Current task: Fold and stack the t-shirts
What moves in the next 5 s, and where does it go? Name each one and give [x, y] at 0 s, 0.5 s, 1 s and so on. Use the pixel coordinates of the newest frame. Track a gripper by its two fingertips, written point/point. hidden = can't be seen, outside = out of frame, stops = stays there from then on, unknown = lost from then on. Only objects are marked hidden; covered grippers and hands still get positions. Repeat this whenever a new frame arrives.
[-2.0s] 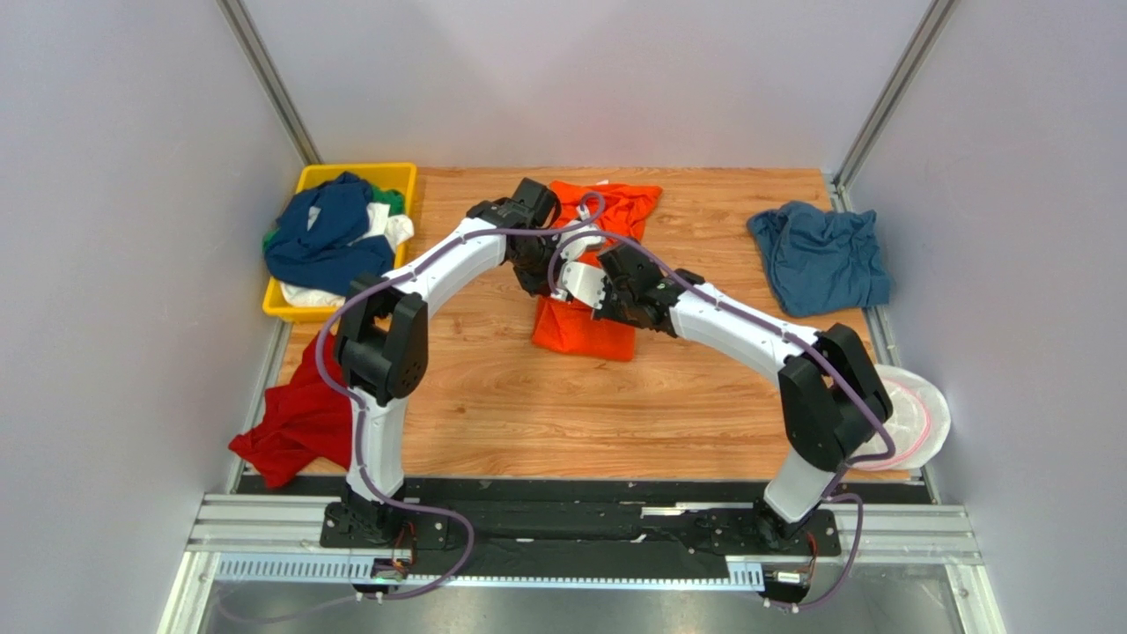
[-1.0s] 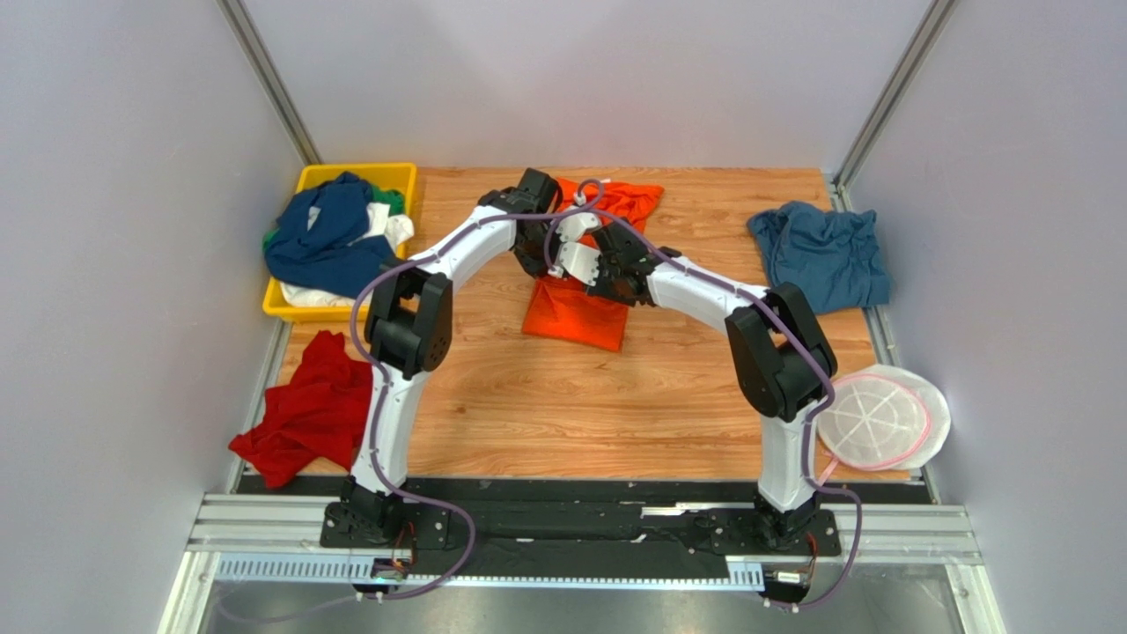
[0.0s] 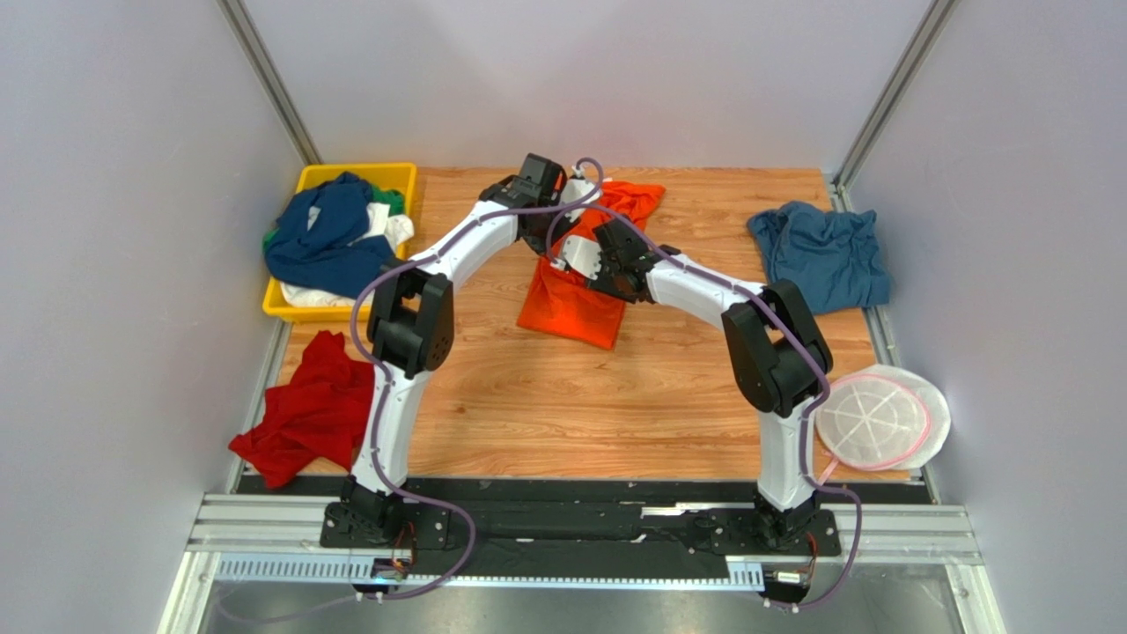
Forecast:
robot's left gripper: [545, 240]/[551, 248] [540, 248]/[546, 256] [539, 252]/[546, 260] [545, 253]/[552, 260] [551, 251]/[558, 258] [546, 249]/[553, 256] [527, 231]/[545, 247] [517, 289]/[538, 311] [522, 305]/[539, 325] stops
robot's right gripper: [626, 288]/[631, 273] [625, 288]/[631, 273] [623, 290]/[628, 275] [623, 290]/[629, 275] [628, 284]/[634, 269] [631, 282]/[638, 267] [640, 276]/[659, 246] [626, 323]/[649, 282] [612, 354]/[627, 315] [607, 354]/[621, 318] [606, 356]/[619, 321]

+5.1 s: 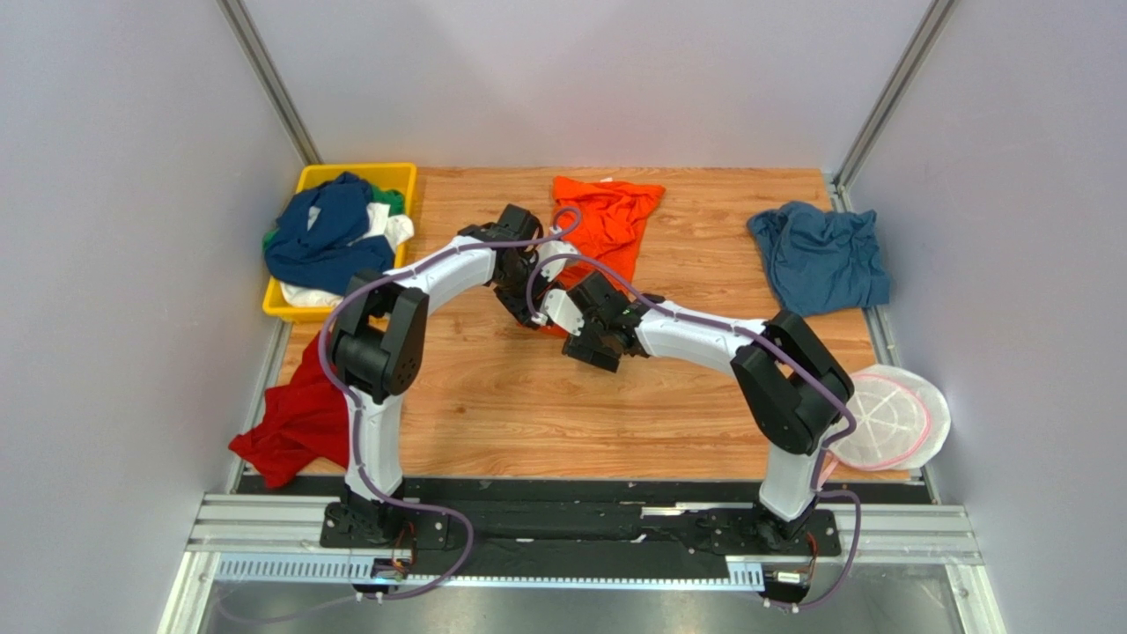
orange t-shirt: [588, 262] [588, 262] [588, 262] [585, 285] [587, 298] [591, 298] [593, 299] [592, 294] [592, 291] [592, 284] [592, 280]
robot's left gripper: [523, 310]/[538, 327] [523, 316]/[535, 330] [530, 324]/[530, 324] [519, 353]/[519, 353] [500, 383]/[500, 383] [514, 338]/[514, 338] [542, 288]/[542, 288] [555, 250]/[555, 250] [561, 252]/[561, 252] [563, 234]/[565, 237] [555, 213]/[566, 226]
robot's right gripper: [606, 355]/[618, 321] [604, 345]/[611, 323] [610, 334]/[610, 333] [606, 365]/[606, 365] [588, 410]/[588, 410] [599, 377]/[599, 377] [625, 311]/[625, 311] [635, 282]/[635, 282] [640, 280]/[640, 280] [643, 271]/[646, 264] [649, 261]/[655, 247]

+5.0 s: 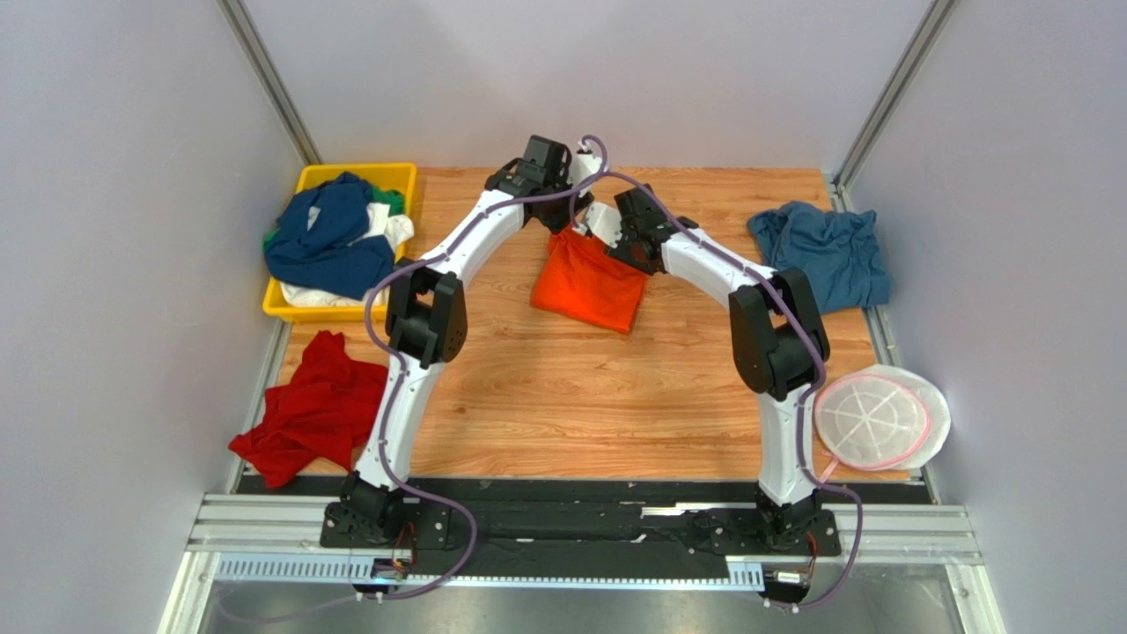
robot's left gripper: [554, 208]/[567, 223] [551, 201]/[568, 219] [550, 224]/[567, 242] [547, 220]/[564, 237] [548, 212]/[566, 230] [554, 224]/[571, 240] [550, 229]/[567, 246] [545, 229]/[563, 246] [538, 227]/[556, 244] [540, 255]/[557, 272] [544, 248]/[562, 266]
robot's right gripper: [649, 260]/[656, 247] [660, 258]/[667, 244] [657, 252]/[670, 233] [647, 249]/[663, 230] [637, 270]/[652, 253] [639, 267]/[654, 251] [647, 263]/[667, 243] [652, 279]/[680, 258] [657, 279]/[686, 271] [632, 288]/[656, 288] [626, 283]/[648, 286]

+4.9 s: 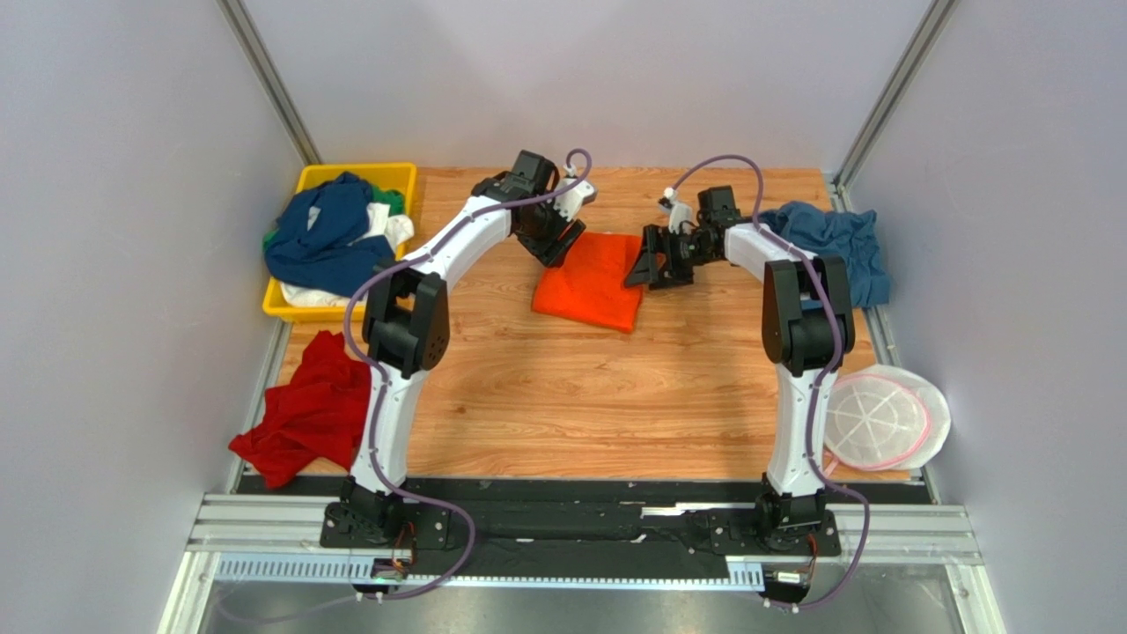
orange t-shirt: [592, 280] [592, 280] [592, 280] [589, 284] [586, 288] [583, 290] [580, 292] [593, 294] [654, 281] [731, 255] [771, 255]
robot's left gripper: [544, 247]/[562, 265] [544, 254]/[560, 270] [542, 272]/[556, 285] [542, 284]/[555, 297] [542, 291]/[554, 302] [542, 295]/[553, 307] [540, 296]/[551, 307] [538, 280]/[548, 292] [534, 264]/[545, 277] stops
robot's right gripper: [626, 283]/[649, 286] [624, 280]/[645, 284] [622, 284]/[641, 288] [617, 285]/[635, 290] [602, 292]/[619, 297] [603, 294]/[615, 297] [601, 297]/[601, 297] [617, 298]/[617, 298] [679, 283]/[679, 283] [758, 251]/[758, 251] [797, 255]/[797, 255]

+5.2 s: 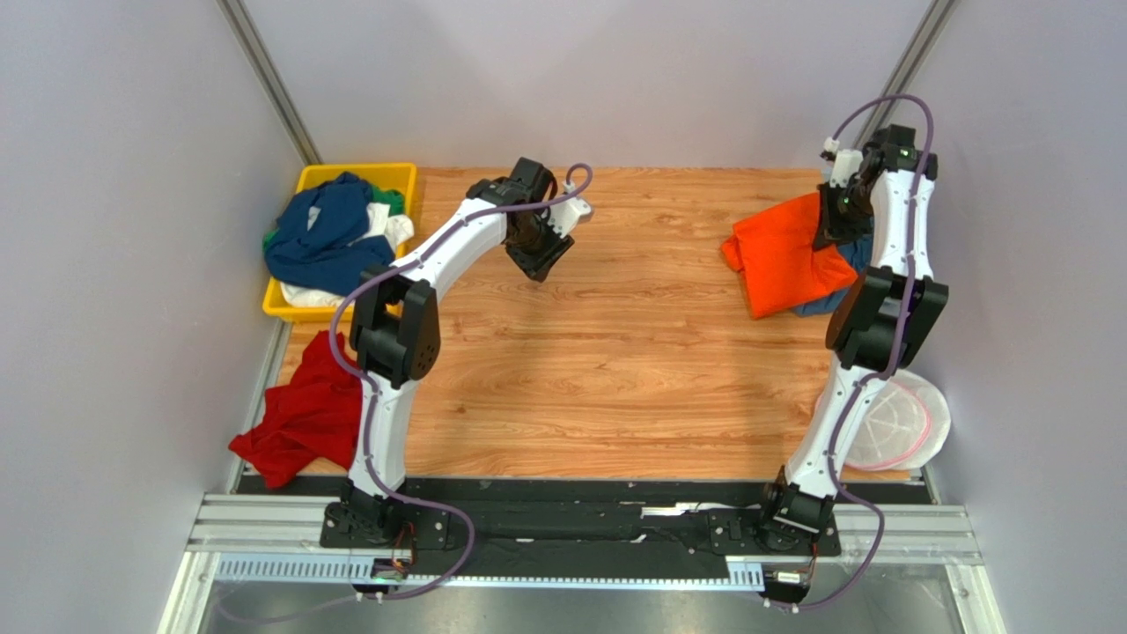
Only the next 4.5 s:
orange t-shirt: [791, 255] [813, 255] [836, 255] [838, 258] [826, 266] stops
robot's left gripper: [534, 268]/[545, 281] [534, 269]/[544, 281] [536, 272]/[546, 284] [537, 274]/[547, 286] [539, 277]/[548, 289] [539, 278]/[548, 290] [533, 284]/[543, 296] [493, 226]/[524, 254] [453, 223]/[497, 246] [444, 214]/[491, 235]
robot's right gripper: [819, 248]/[819, 248] [838, 248]/[838, 248] [875, 252]/[875, 252] [877, 257]/[877, 257] [842, 267]/[855, 267] [856, 265]/[887, 262] [877, 260]/[913, 255] [828, 230]/[888, 225] [687, 254]/[732, 238] [664, 264]/[707, 246]

